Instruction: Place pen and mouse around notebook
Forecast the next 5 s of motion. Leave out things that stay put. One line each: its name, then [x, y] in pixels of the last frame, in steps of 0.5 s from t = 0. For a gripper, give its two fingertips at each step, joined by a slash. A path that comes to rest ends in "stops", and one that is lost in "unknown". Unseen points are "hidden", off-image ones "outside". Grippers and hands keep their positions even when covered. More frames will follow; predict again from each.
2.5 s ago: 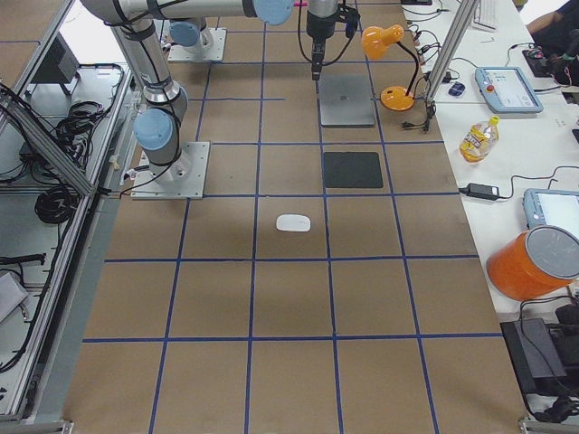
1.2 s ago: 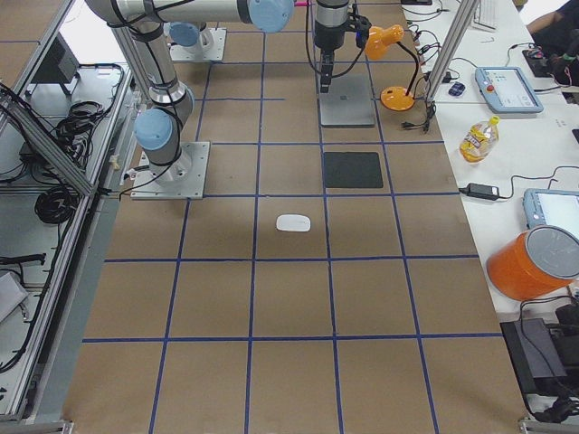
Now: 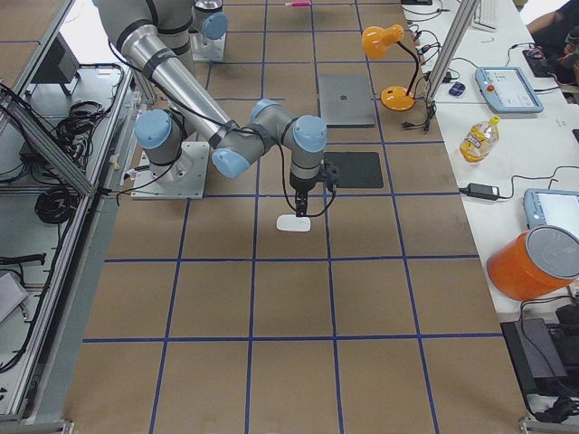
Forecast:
white computer mouse: [293, 222] [293, 222] [293, 222] [297, 219] [301, 216] [336, 185] [359, 167] [356, 166] stops
pink pen: [298, 5] [298, 5] [298, 5] [298, 5] [298, 5] [298, 3] hidden hidden hidden [279, 36] [283, 50]
left gripper: outside outside [294, 7]/[294, 1] [294, 7]/[294, 1] [295, 6]/[295, 2] [294, 5]/[294, 0] outside outside outside [277, 35]/[282, 38] [281, 49]/[286, 51]
right gripper: [301, 216]/[301, 203] [300, 225]/[300, 210] [298, 234]/[298, 218] [301, 231]/[301, 216] [305, 226]/[305, 212] [341, 194]/[340, 182] [364, 175]/[362, 163] [362, 175]/[360, 163] [359, 175]/[357, 162] [355, 170]/[353, 157] [344, 150]/[343, 138]

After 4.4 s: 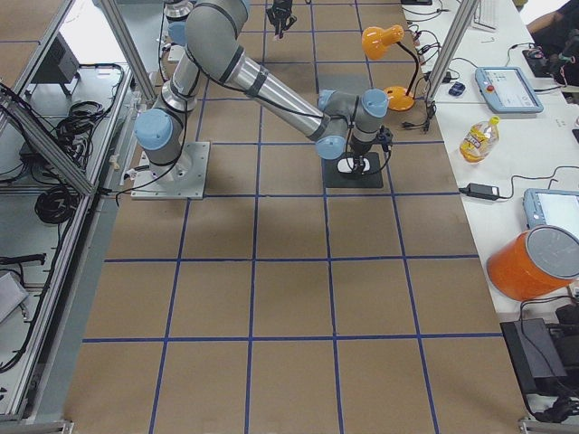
pink pen: [278, 33] [282, 46] [286, 60] [289, 72] [290, 76] [291, 82] [292, 87] [292, 91] stops
left gripper: [276, 32]/[281, 34] [280, 46]/[285, 47] [284, 59]/[289, 60] [287, 71]/[292, 71] [287, 74]/[293, 75] [288, 80]/[294, 81] [289, 86]/[295, 86] [290, 88]/[298, 88] [291, 85]/[302, 86] [291, 81]/[307, 83] outside
right gripper: [357, 175]/[356, 162] [347, 156]/[346, 143] [337, 136]/[336, 125] [326, 114]/[326, 104] [316, 87]/[316, 79] [323, 80]/[323, 72] [331, 73]/[331, 65] [335, 69]/[335, 61] stops

